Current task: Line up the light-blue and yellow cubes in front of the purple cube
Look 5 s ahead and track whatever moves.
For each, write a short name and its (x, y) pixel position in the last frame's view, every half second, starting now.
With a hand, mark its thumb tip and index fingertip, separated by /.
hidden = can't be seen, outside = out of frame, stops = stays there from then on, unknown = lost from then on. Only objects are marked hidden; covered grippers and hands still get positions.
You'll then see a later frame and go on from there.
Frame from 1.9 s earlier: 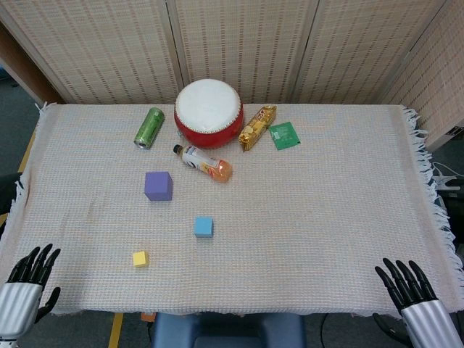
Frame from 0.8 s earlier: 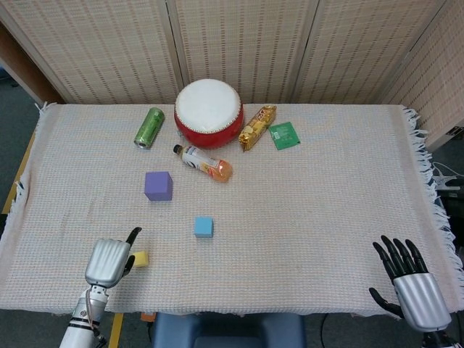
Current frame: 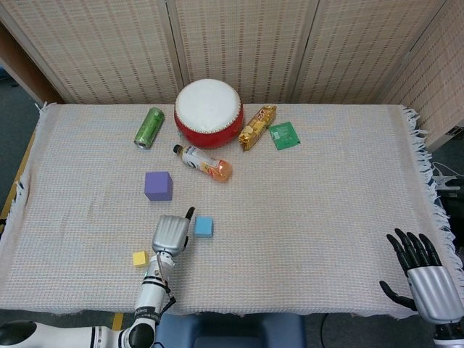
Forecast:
light-blue cube: (204, 227) (204, 227) (205, 227) (183, 216) (169, 211) (165, 210) stops
left robot hand: (187, 237)/(194, 208) (194, 236)/(201, 210) (200, 236)/(207, 214) (180, 227)/(184, 204) (166, 221)/(169, 197) (162, 220)/(165, 196) (161, 219)/(164, 196) (161, 220)/(165, 194) (170, 233)/(176, 209) (162, 241)/(169, 219) (159, 246)/(167, 221)

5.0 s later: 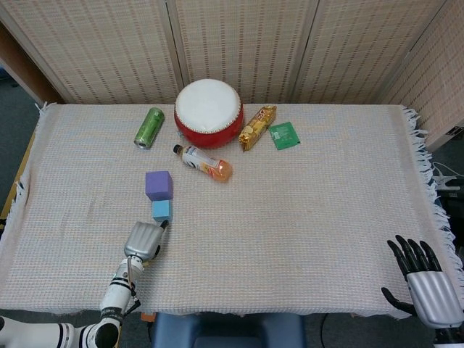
left robot hand: (159, 246)/(167, 221) (158, 243)/(166, 217) (157, 239)/(163, 214) (157, 239)/(164, 213) (157, 239)/(164, 213) (163, 247)/(172, 221) (152, 260)/(160, 232) (136, 266)/(143, 239) (141, 267)/(148, 241) (139, 266)/(144, 243) (137, 266)/(141, 244)

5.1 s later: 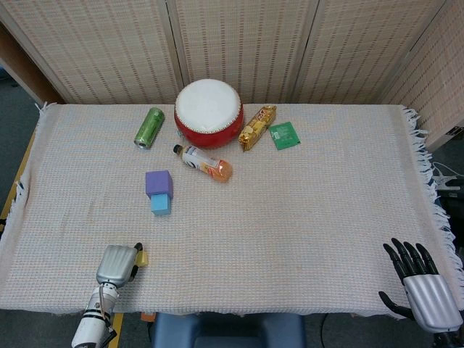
yellow cube: (140, 258) (143, 254) (153, 238) (159, 229) (161, 225) (162, 224) stops
left robot hand: (136, 266)/(140, 244) (138, 261)/(142, 240) (149, 245)/(155, 224) (156, 236)/(162, 216) (159, 233)/(165, 212) (160, 231)/(165, 212) (160, 231)/(165, 211) (160, 234)/(168, 214) (159, 242)/(168, 220) (157, 249)/(164, 227) (155, 250)/(162, 227)

